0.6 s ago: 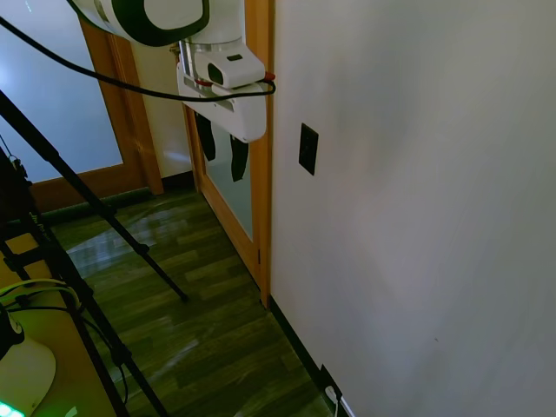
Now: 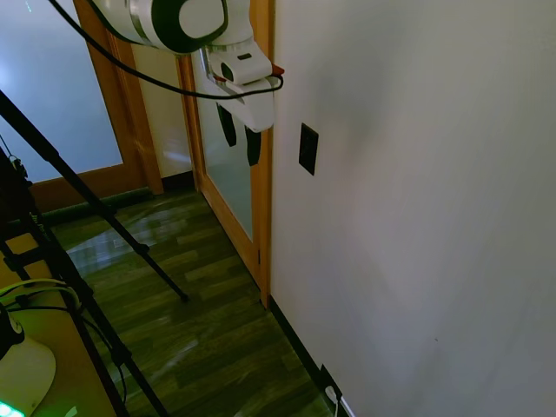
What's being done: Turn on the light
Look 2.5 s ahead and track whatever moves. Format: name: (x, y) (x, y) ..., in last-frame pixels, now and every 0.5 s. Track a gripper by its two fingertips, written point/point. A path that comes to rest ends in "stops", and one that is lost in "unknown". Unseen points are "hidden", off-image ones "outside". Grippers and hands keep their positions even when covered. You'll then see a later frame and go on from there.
white robot gripper with black fingers: (232, 146)/(252, 165) (279, 157)/(295, 175) (291, 150)/(306, 167) (297, 150)/(309, 162) (302, 158)/(307, 163) (302, 163)/(306, 167)

